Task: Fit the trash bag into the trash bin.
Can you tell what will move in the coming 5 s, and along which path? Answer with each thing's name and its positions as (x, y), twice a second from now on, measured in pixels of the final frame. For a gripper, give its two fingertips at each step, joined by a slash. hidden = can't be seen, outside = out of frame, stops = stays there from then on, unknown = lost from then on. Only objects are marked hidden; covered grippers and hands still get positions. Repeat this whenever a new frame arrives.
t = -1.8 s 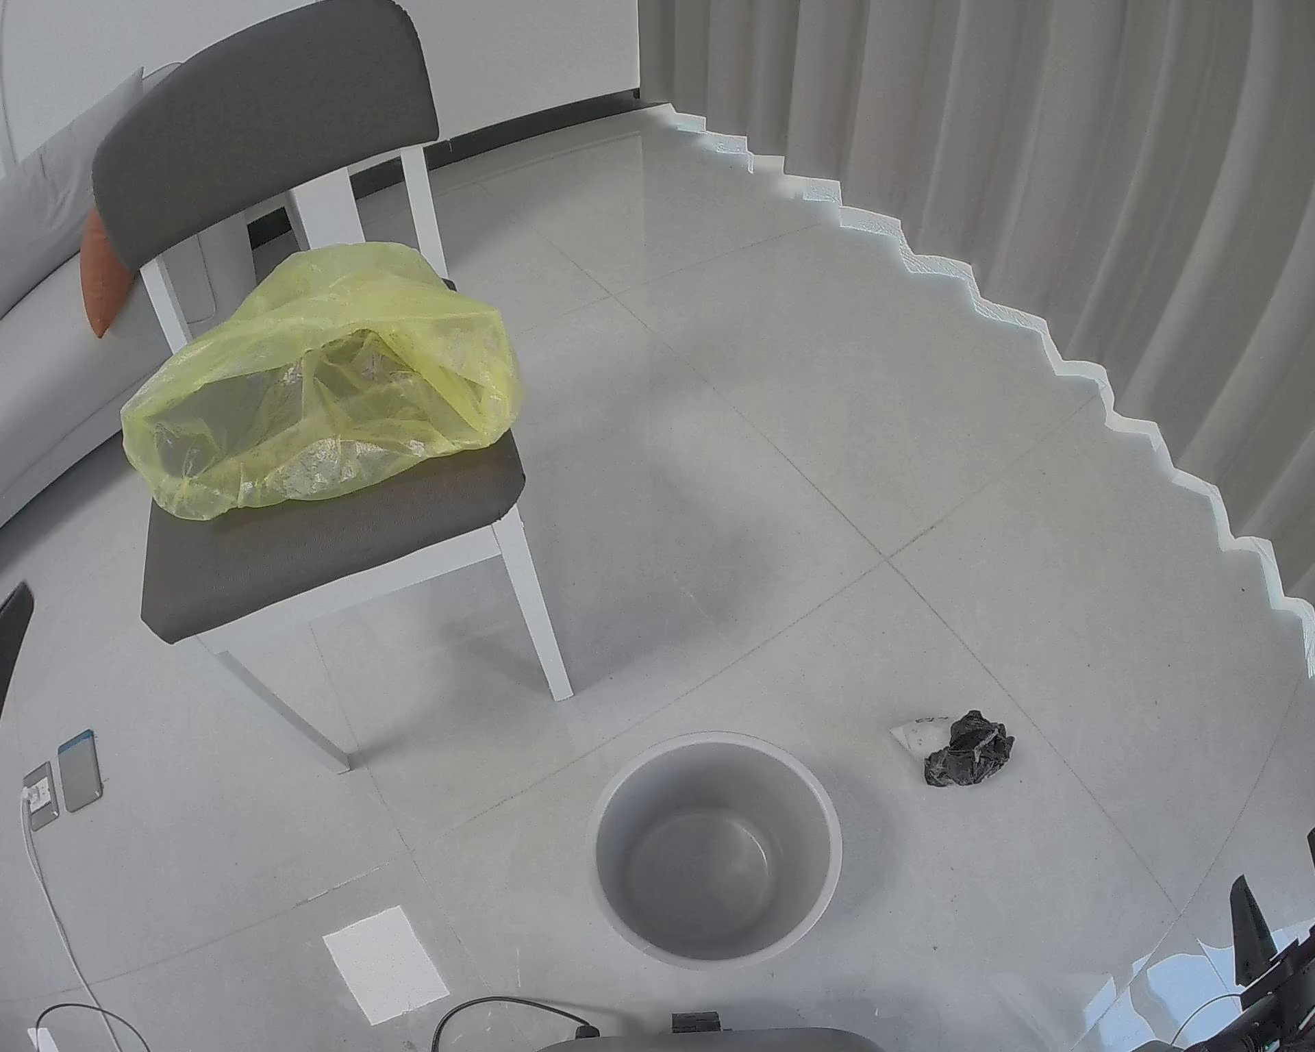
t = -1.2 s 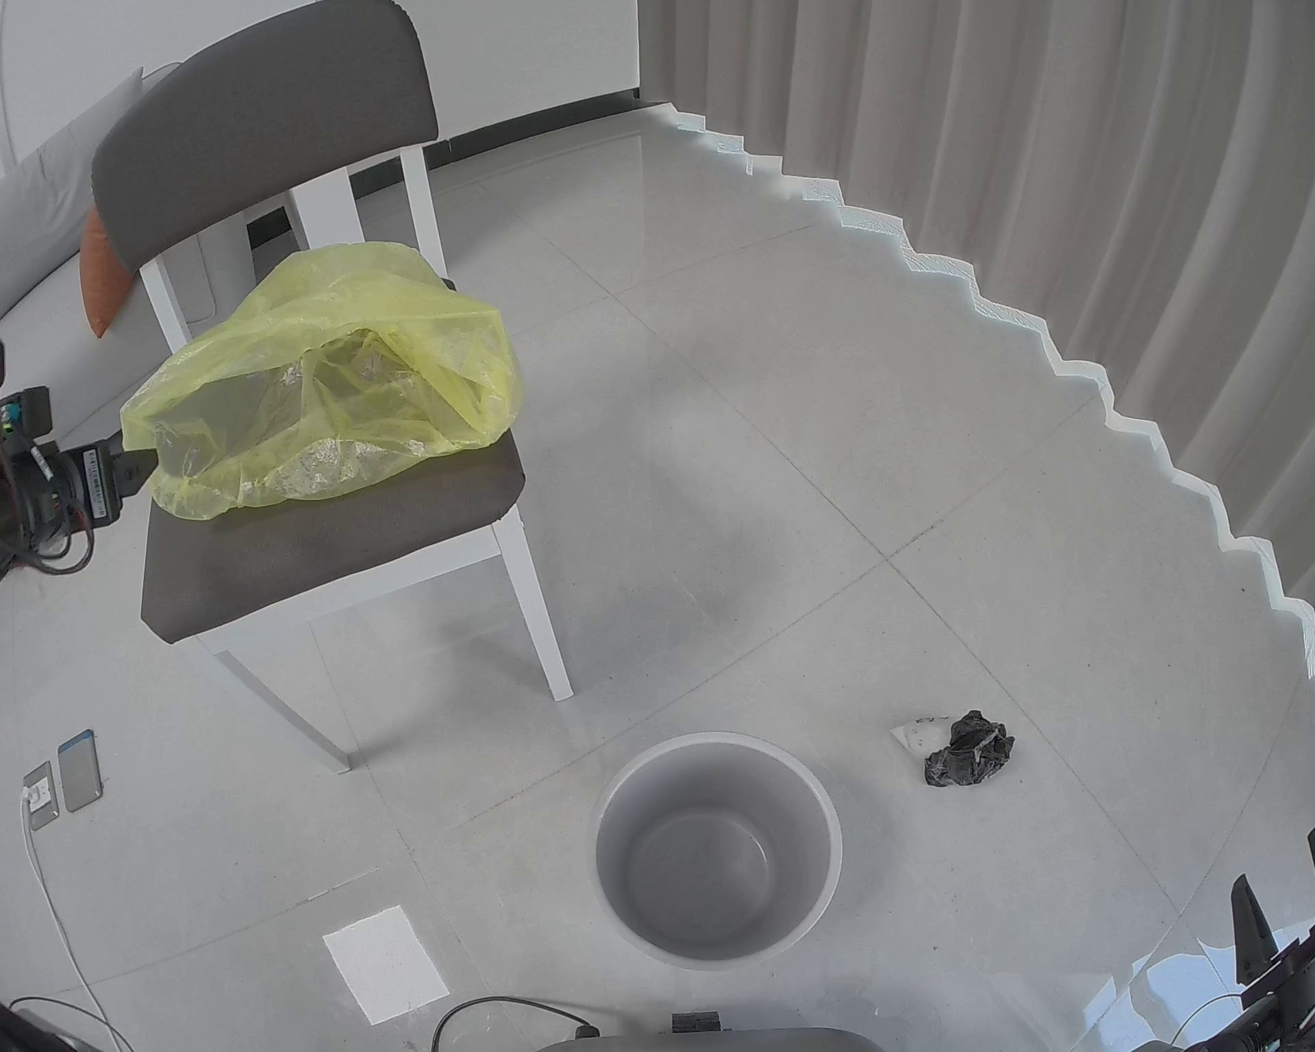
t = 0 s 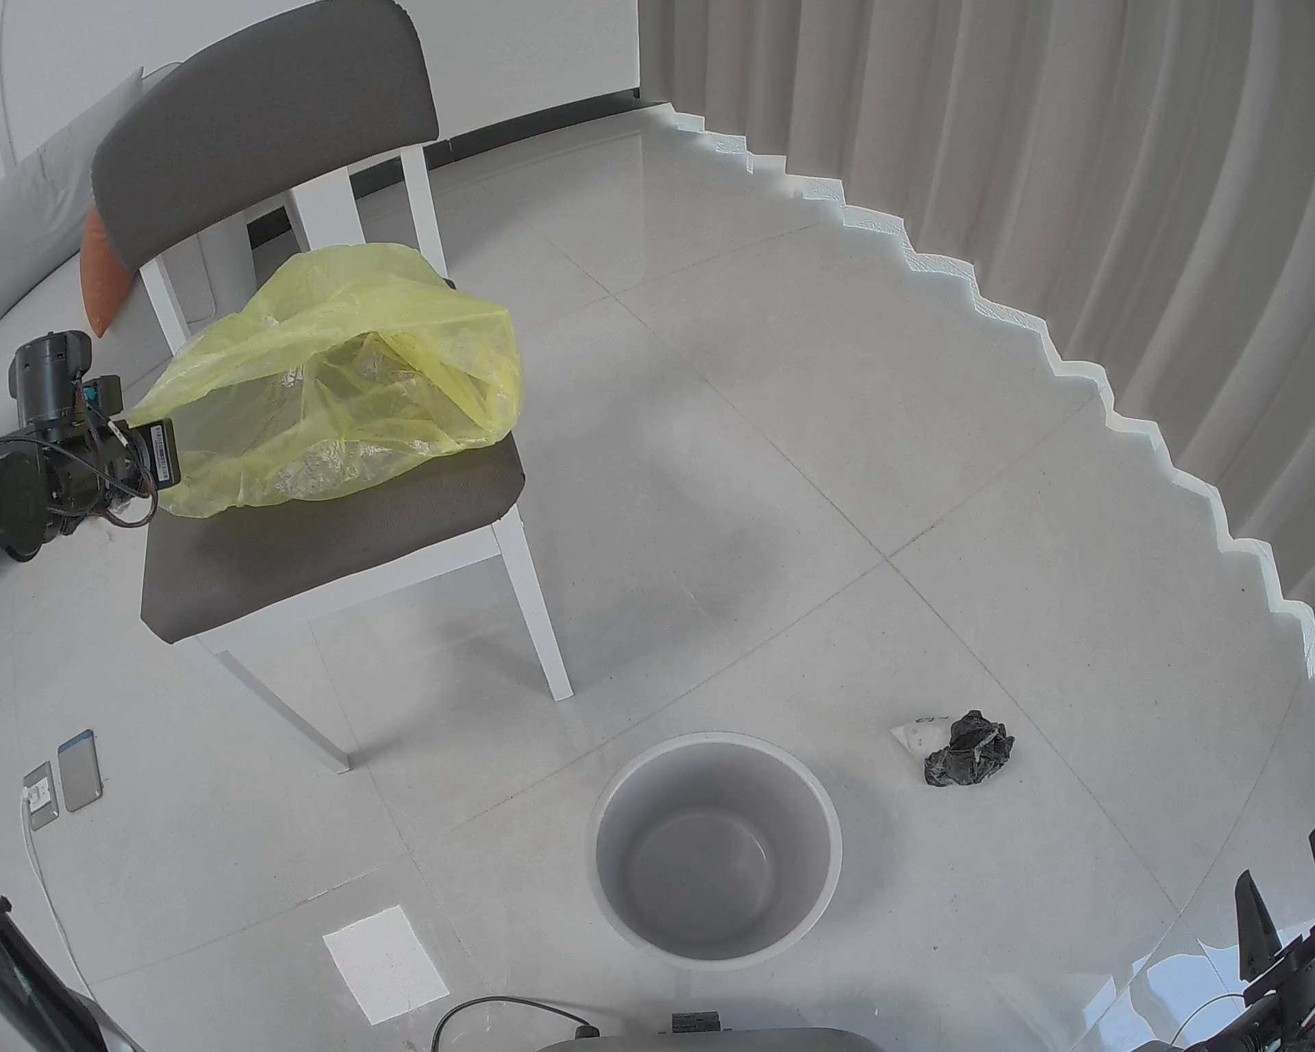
yellow plastic trash bag: (331, 382) (372, 341) (409, 364) (499, 473) (555, 460) (612, 448) (668, 436) (674, 401) (699, 472) (723, 542) (738, 644)
robot's left gripper: (165, 454)/(169, 454) (217, 319)/(221, 318) (312, 248)/(317, 249) (324, 257)/(329, 265) (434, 272)/(440, 287) (491, 133)/(500, 146) (517, 37)/(527, 46) (534, 9)/(545, 17) (499, 16)/(511, 17) (499, 421)/(510, 426) (530, 620)/(539, 624)
robot's right gripper: (1250, 871)/(1314, 833) (1250, 870)/outside outside (1305, 637)/outside (1180, 542)/(1230, 519) (1070, 589)/(1124, 537) (970, 628)/(1046, 565) (996, 609)/(999, 606) (1025, 597)/(1029, 595) (1042, 586)/(1046, 585) (1034, 684)/(1039, 682)

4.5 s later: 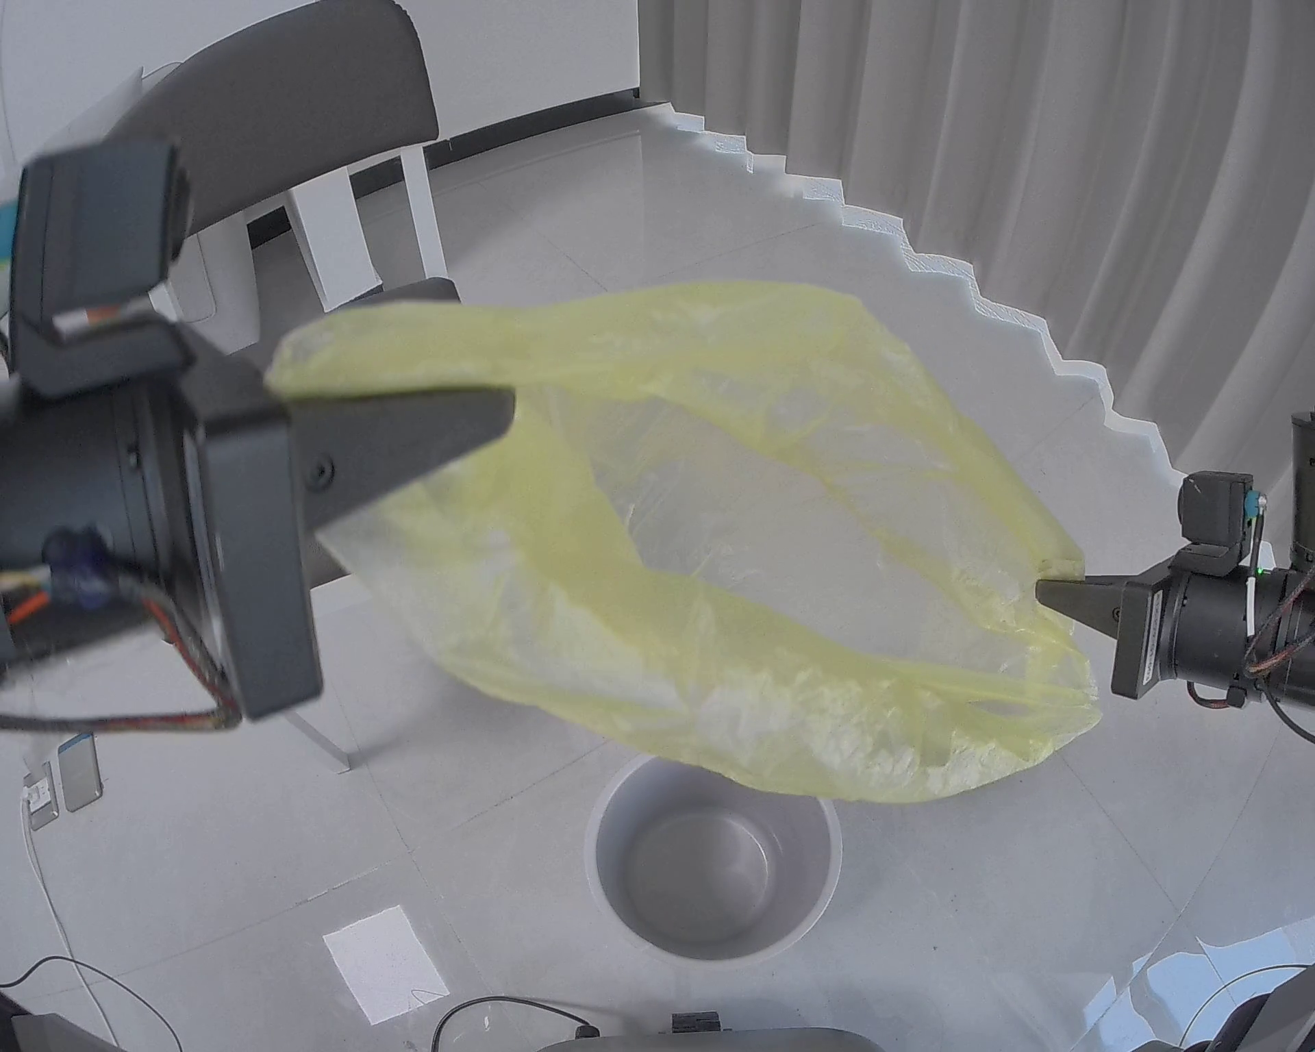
yellow plastic trash bag: (723, 542) (738, 644) (753, 746) (769, 837) (791, 881) (750, 863) (720, 843) (727, 824) (716, 835) (706, 844) (705, 841)
robot's left gripper: (499, 421)/(510, 426) (530, 620)/(539, 624) (612, 783)/(620, 786) (662, 855)/(669, 858) (683, 898)/(689, 901) (609, 852)/(615, 853) (585, 839)/(591, 840) (602, 828)/(607, 830) (586, 818)/(591, 818) (574, 847)/(578, 848) (550, 846)/(554, 847)
robot's right gripper: (1042, 586)/(1046, 585) (1034, 684)/(1039, 682) (1012, 753)/(1016, 751) (943, 794)/(947, 792) (949, 849)/(952, 846) (898, 814)/(901, 812) (868, 808)/(871, 806) (897, 764)/(901, 762) (873, 770)/(877, 768) (857, 813)/(860, 811) (846, 821)/(850, 819)

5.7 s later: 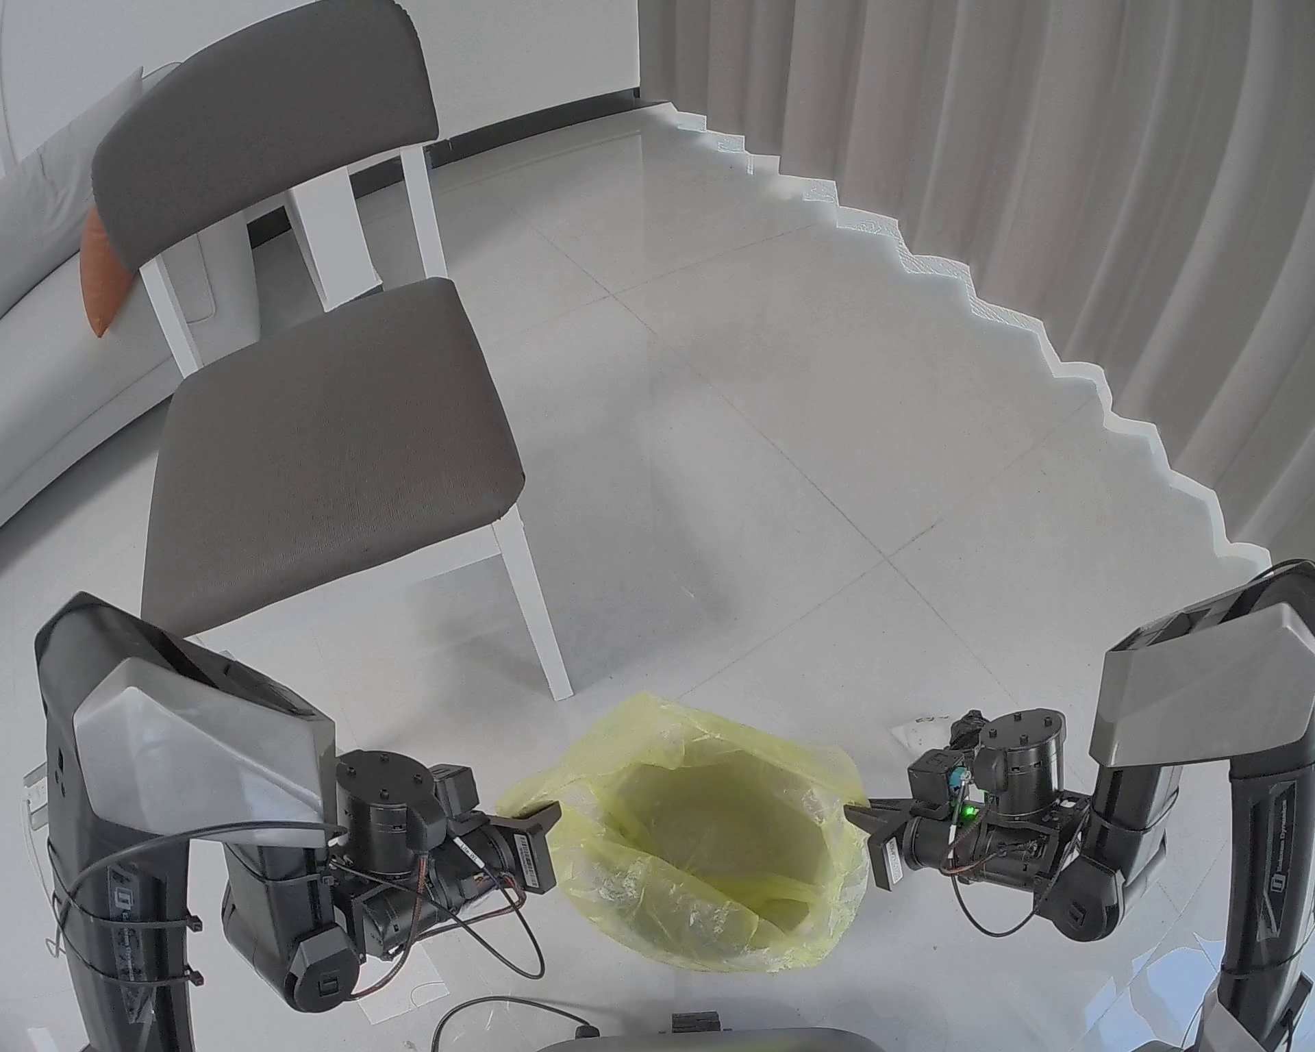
robot's left gripper: (554, 812)/(559, 813) (558, 808)/(563, 808) (539, 845)/(544, 846) (497, 852)/(566, 863) (460, 821)/(560, 847) (524, 740)/(613, 797) (540, 746)/(622, 797) (579, 754)/(583, 756) (585, 717)/(589, 718) (590, 705)/(595, 707) (619, 748)/(623, 749)
robot's right gripper: (848, 809)/(852, 806) (831, 829)/(906, 773) (767, 899)/(842, 821) (754, 915)/(828, 833) (806, 853)/(885, 778) (851, 838)/(931, 764) (865, 835)/(945, 760) (877, 824)/(958, 752) (886, 836)/(966, 765) stops

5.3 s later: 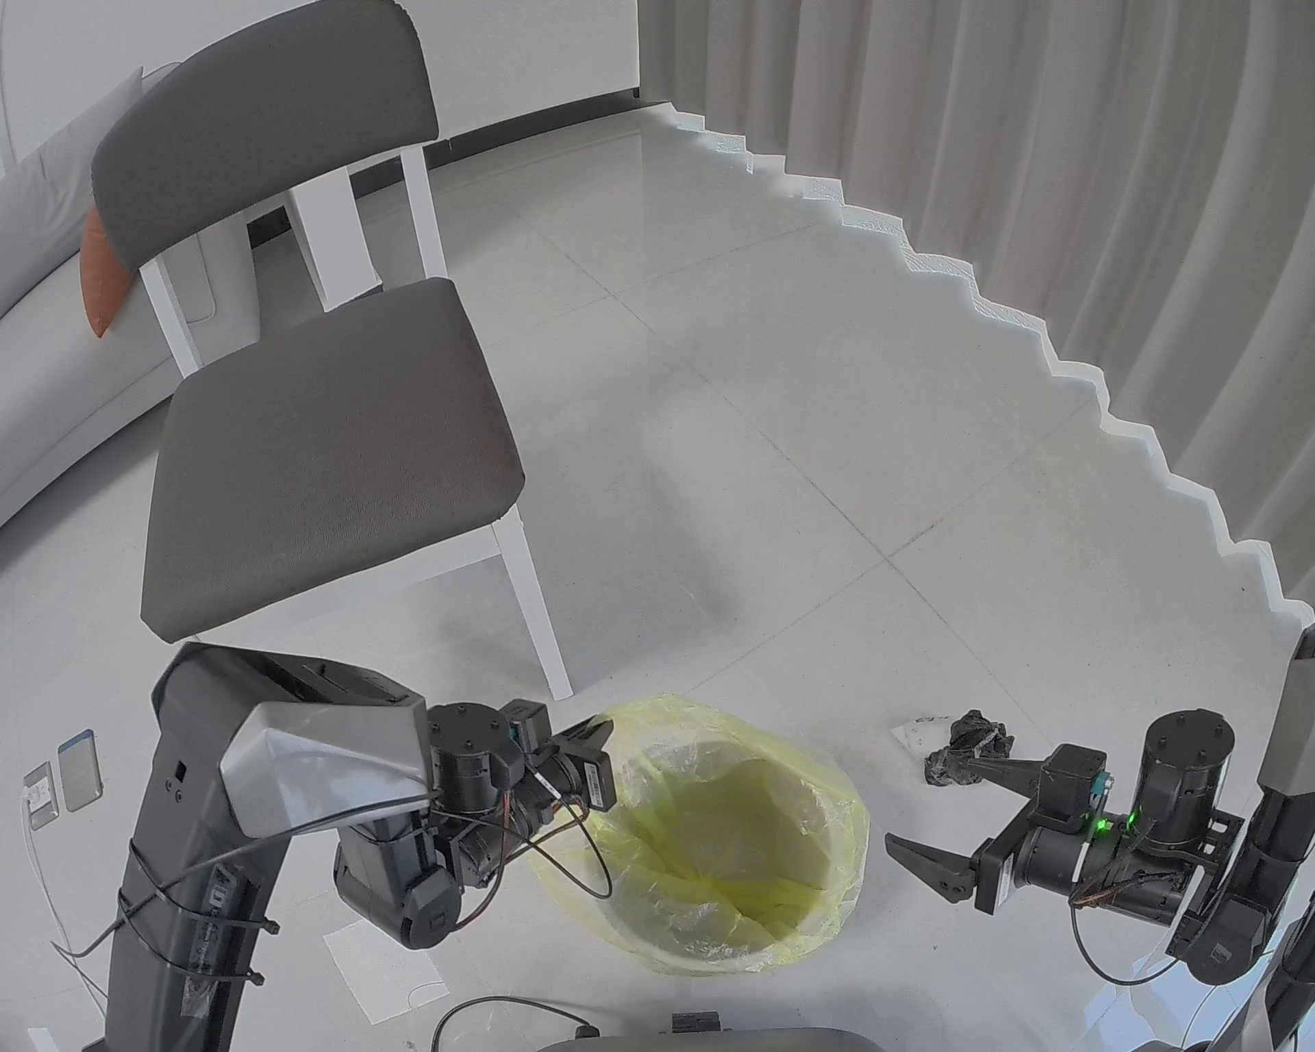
robot's left gripper: (605, 724)/(610, 725) (612, 749)/(616, 750) (556, 748)/(639, 758) (493, 771)/(581, 784) (468, 792)/(551, 810) (517, 827)/(522, 828) (556, 818)/(561, 819) (566, 806)/(570, 807) stops
robot's right gripper: (892, 835)/(971, 767) (891, 838)/(970, 770) (893, 839)/(971, 773) (861, 805)/(939, 749) (849, 807)/(924, 760) (856, 800)/(931, 754) (850, 792)/(925, 749) (831, 806)/(904, 763) (851, 806)/(866, 796) (856, 805)/(859, 803) (838, 796)/(841, 794)

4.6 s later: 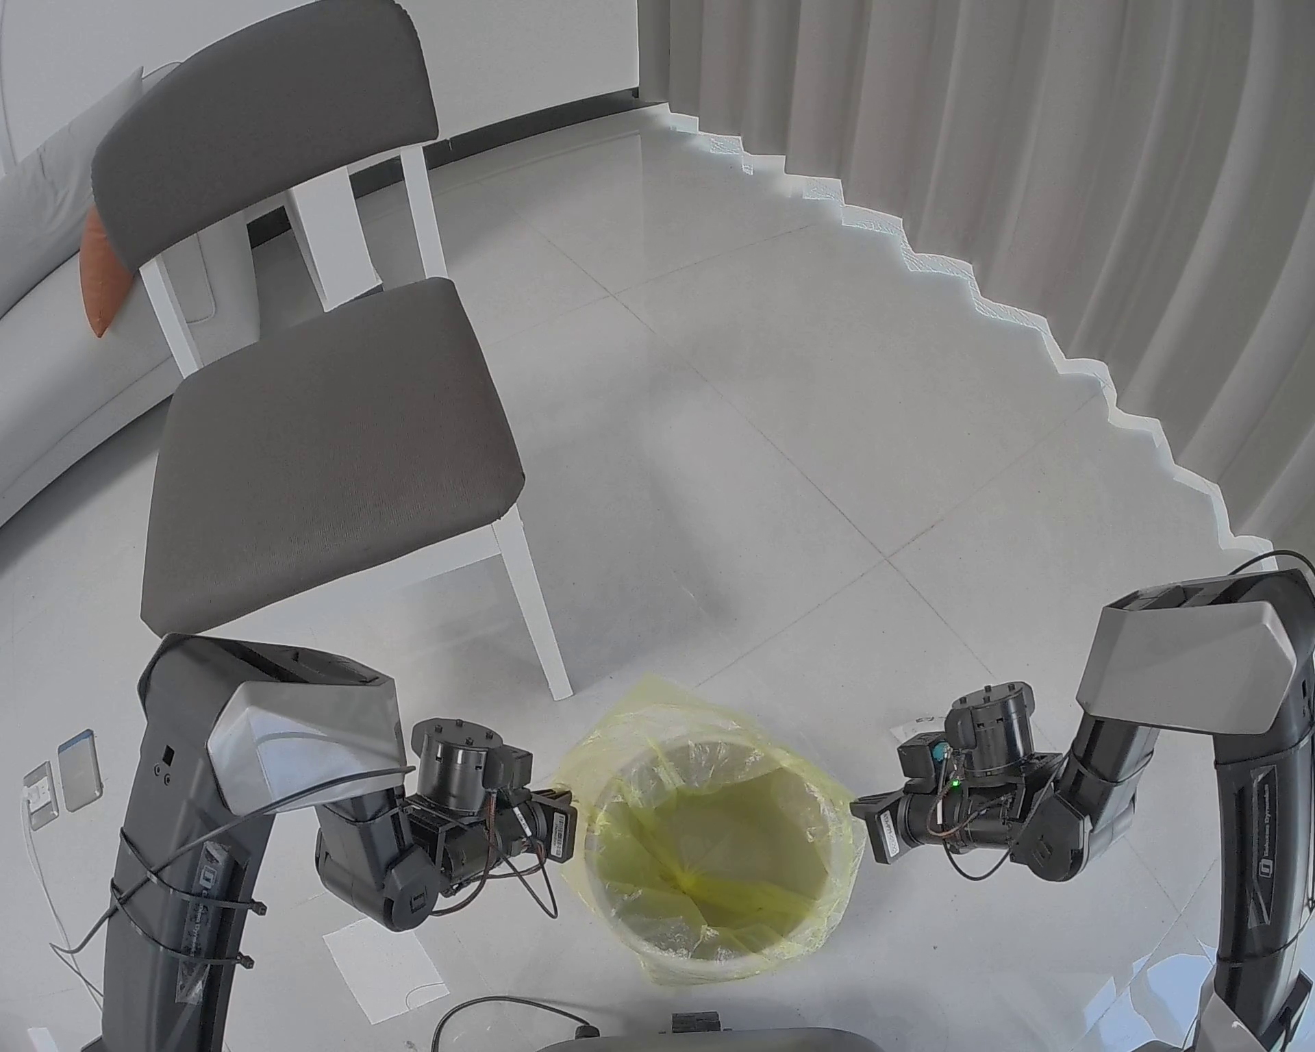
crumpled black and white trash: (955, 748) hidden hidden hidden (955, 748) (955, 748) (955, 748) (955, 748) (955, 748) (949, 736) (945, 723)
robot's left gripper: (566, 798)/(570, 799) (564, 801)/(568, 802) (554, 807)/(558, 808) (545, 806)/(549, 808) (520, 794)/(555, 804) (488, 784)/(569, 807) (489, 743)/(571, 764) (494, 743)/(577, 768) (457, 727)/(543, 750) (465, 709)/(549, 732) (472, 711)/(557, 734)
robot's right gripper: (853, 805)/(857, 803) (836, 794)/(840, 792) (850, 804)/(853, 803) (862, 807)/(865, 805) (846, 812)/(899, 779) (874, 804)/(941, 765) (920, 761)/(987, 729) (942, 725)/(1007, 697) (952, 706)/(1014, 680) (953, 709)/(1014, 684) (940, 705)/(1000, 679)

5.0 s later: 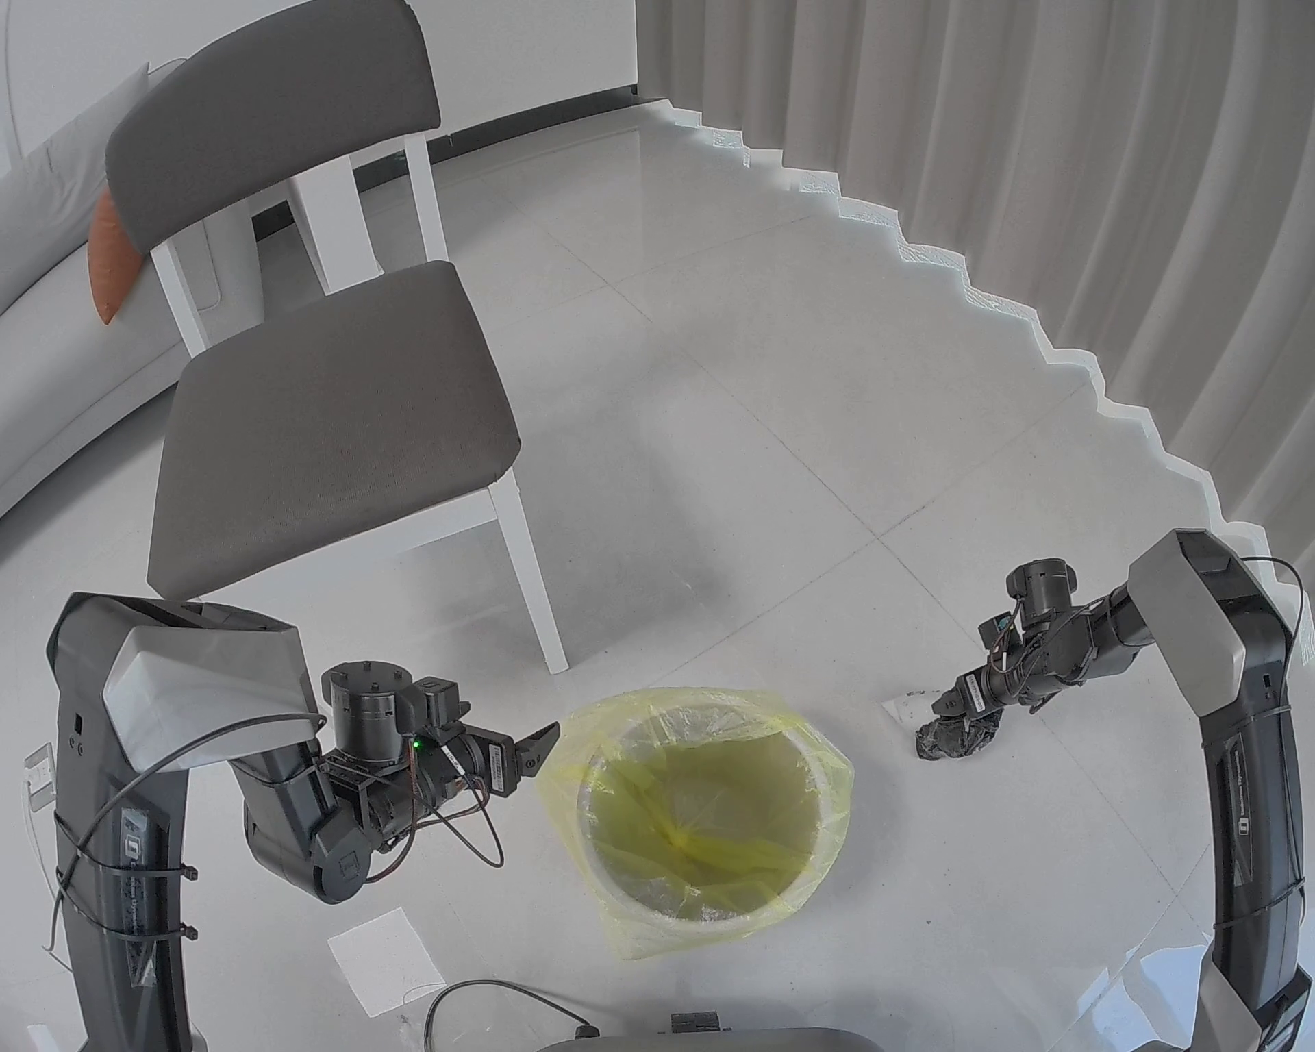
crumpled black and white trash: (945, 723) (947, 726) (960, 729) (932, 694) (850, 716) (754, 794) (703, 834) (699, 793) (713, 840) (710, 851) (707, 861)
robot's left gripper: (472, 711)/(557, 734) (478, 707)/(564, 731) (476, 707)/(562, 730) (469, 711)/(556, 731) (458, 701)/(549, 719) (446, 667)/(540, 684) (444, 667)/(539, 684) (453, 671)/(548, 690) (455, 687)/(550, 707) (468, 695)/(564, 717) (486, 702)/(584, 726)
robot's right gripper: (940, 705)/(1000, 679) (939, 712)/(990, 691) (973, 706)/(976, 705) (978, 653)/(982, 651) (828, 668)/(832, 664) (718, 785)/(722, 780) (716, 812)/(720, 807) (708, 773)/(711, 769) (714, 817)/(717, 813) (681, 814)/(684, 810) (654, 842)/(702, 787)

